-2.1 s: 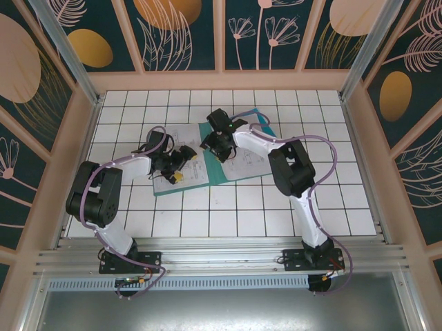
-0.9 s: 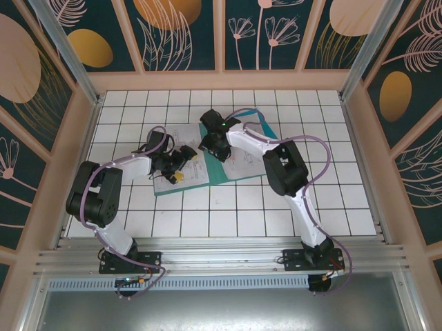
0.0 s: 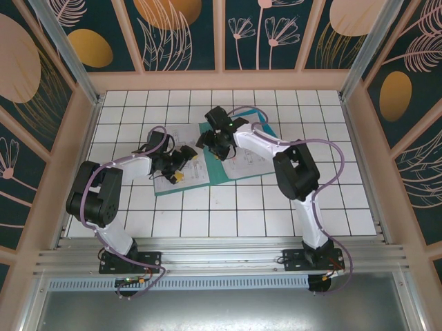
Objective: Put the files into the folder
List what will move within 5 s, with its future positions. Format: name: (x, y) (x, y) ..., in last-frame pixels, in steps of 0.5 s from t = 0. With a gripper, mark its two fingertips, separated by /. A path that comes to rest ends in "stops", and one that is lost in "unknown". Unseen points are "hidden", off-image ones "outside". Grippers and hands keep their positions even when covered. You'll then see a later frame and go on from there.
teal folder: (211, 152) (211, 152) (211, 152) (211, 152) (211, 152) (211, 152) (203, 153) stops
blue sheet: (247, 142) (247, 142) (247, 142) (248, 141) (248, 141) (248, 141) (245, 146) (244, 147) (243, 147) (240, 150) (239, 150)
robot's left gripper: (183, 175)/(195, 158) (183, 175)/(195, 158) (183, 175)/(195, 158) (183, 175)/(195, 158) (183, 175)/(195, 158) (183, 174)/(195, 158) (169, 172)/(181, 155) (202, 174)/(212, 163) (213, 174)/(217, 170) (217, 171)/(219, 169) (220, 171)/(222, 169)
robot's right gripper: (201, 147)/(215, 155) (202, 152)/(216, 159) (205, 153)/(219, 159) (206, 153)/(220, 159) (203, 139)/(218, 145) (210, 148)/(224, 155) (247, 137)/(258, 146) (266, 146)/(276, 156) (262, 150)/(272, 161) (258, 154)/(266, 166) (259, 152)/(266, 165)

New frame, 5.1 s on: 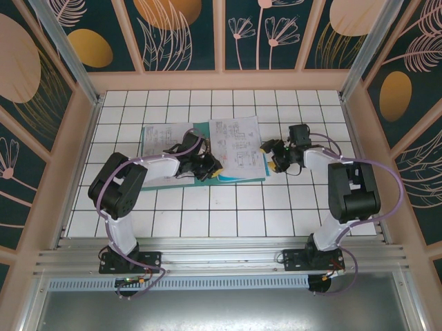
robot's left gripper: (220, 171)/(222, 170) (223, 173)/(224, 171) (219, 177)/(226, 169) (216, 176)/(223, 170) (216, 179)/(221, 174) (219, 177)/(219, 177) (215, 178)/(215, 178) (213, 179)/(213, 179) (211, 178)/(212, 178) (210, 179)/(213, 176) (194, 170)/(201, 162)
robot's right gripper: (261, 151)/(268, 163) (263, 152)/(270, 164) (263, 149)/(272, 160) (253, 145)/(263, 156) (247, 142)/(256, 152) (246, 141)/(255, 152) (245, 138)/(254, 148) (244, 138)/(253, 148) (244, 138)/(252, 148) (244, 138)/(252, 148) (226, 128)/(236, 136)

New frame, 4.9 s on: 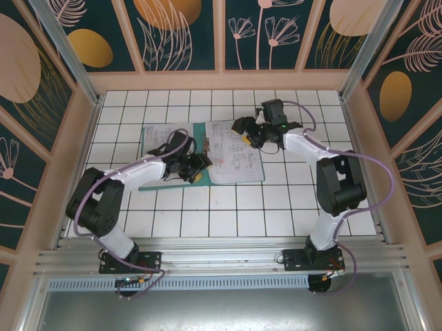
teal folder: (201, 154) (201, 154) (203, 152) (210, 150) (219, 148) (219, 148) (219, 148) (219, 148) (219, 147) (218, 147) (222, 147)
white printed sheet: (233, 151) (233, 151) (235, 151) (242, 149) (252, 146) (252, 146) (252, 146) (252, 146) (252, 145) (251, 142) (255, 140)
robot's left gripper: (201, 175)/(209, 166) (168, 170)/(173, 163) (165, 175)/(170, 169) (172, 171)/(176, 167) (183, 169)/(187, 166) stops
robot's right gripper: (233, 130)/(242, 139) (204, 126)/(215, 132) (196, 125)/(208, 129) (200, 126)/(212, 130) (216, 123)/(227, 128) (212, 114)/(224, 118) (211, 120)/(223, 124) (212, 123)/(224, 127) (210, 123)/(221, 128) (205, 121)/(216, 126) (206, 130)/(218, 135)

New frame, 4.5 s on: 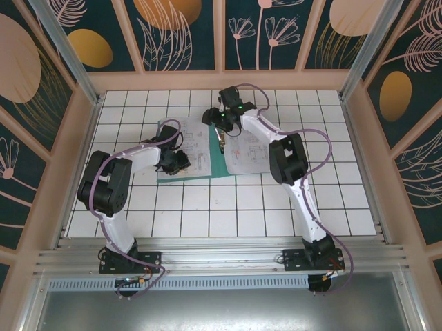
teal folder: (218, 147) (222, 147) (226, 147) (230, 148) (233, 150) stops
white printed sheet: (251, 142) (255, 140) (258, 137) (261, 136) stops
robot's left gripper: (183, 169)/(187, 167) (183, 169)/(187, 167) (192, 172)/(196, 170) (214, 181)/(218, 179) (217, 181)/(222, 179) stops
robot's right gripper: (205, 121)/(216, 126) (207, 130)/(218, 135) (235, 141)/(242, 151) (238, 139)/(242, 149) (239, 139)/(242, 146) (240, 142)/(242, 146) (241, 144)/(241, 145) (244, 147)/(244, 148) (247, 153)/(247, 153) stops

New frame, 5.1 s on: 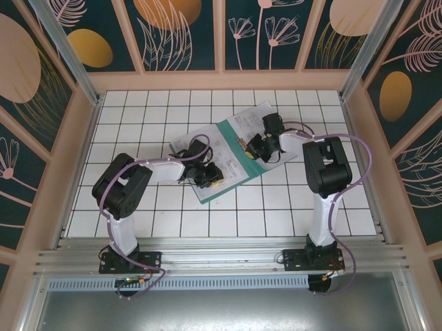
teal folder: (235, 150) (235, 150) (235, 150) (235, 150) (233, 150) (223, 151) (217, 151) stops
white printed sheet: (264, 136) (264, 136) (264, 136) (264, 136) (263, 137) (254, 143) (248, 146) stops
robot's left gripper: (218, 182)/(221, 180) (218, 182)/(221, 180) (218, 182)/(221, 180) (218, 182)/(221, 180) (217, 181)/(221, 180) (196, 180)/(199, 178) (182, 175)/(187, 173) (177, 175)/(191, 166) (159, 179)/(173, 166) (151, 181)/(165, 167) (151, 182)/(165, 169)
robot's right gripper: (248, 154)/(248, 154) (248, 155)/(248, 155) (247, 154)/(247, 154) (245, 153)/(249, 157) (244, 143)/(250, 150) (243, 150)/(250, 157) (226, 164)/(233, 169) (216, 164)/(223, 168) (210, 167)/(218, 171) (211, 172)/(219, 175) (211, 172)/(219, 175)

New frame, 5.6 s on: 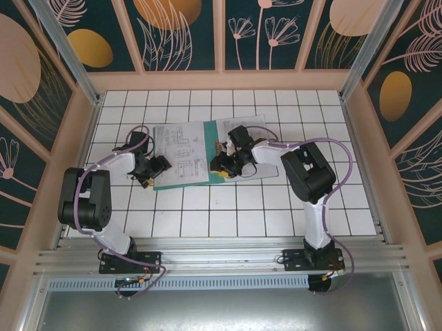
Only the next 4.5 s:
teal folder: (214, 152) (218, 149) (221, 146) (222, 144) (218, 142) (201, 136) (203, 136) (209, 139) (215, 142) (217, 143)
white printed sheet: (247, 148) (248, 148) (250, 148) (251, 148) (245, 147) (221, 141) (220, 141) hidden hidden hidden
robot's left gripper: (154, 181)/(168, 170) (159, 181)/(172, 170) (166, 165)/(176, 154) (179, 154)/(185, 145) (181, 146)/(181, 146) (164, 137)/(164, 137) (169, 133)/(170, 132) (208, 132)/(220, 126) (235, 148)/(251, 136) (197, 118)/(218, 107)
robot's right gripper: (211, 172)/(219, 175) (212, 171)/(219, 175) (214, 170)/(221, 174) (215, 169)/(222, 173) (214, 168)/(222, 171) (246, 141)/(252, 147) (238, 160)/(243, 164) (245, 157)/(251, 162) (267, 133)/(285, 147) (291, 123)/(311, 138)

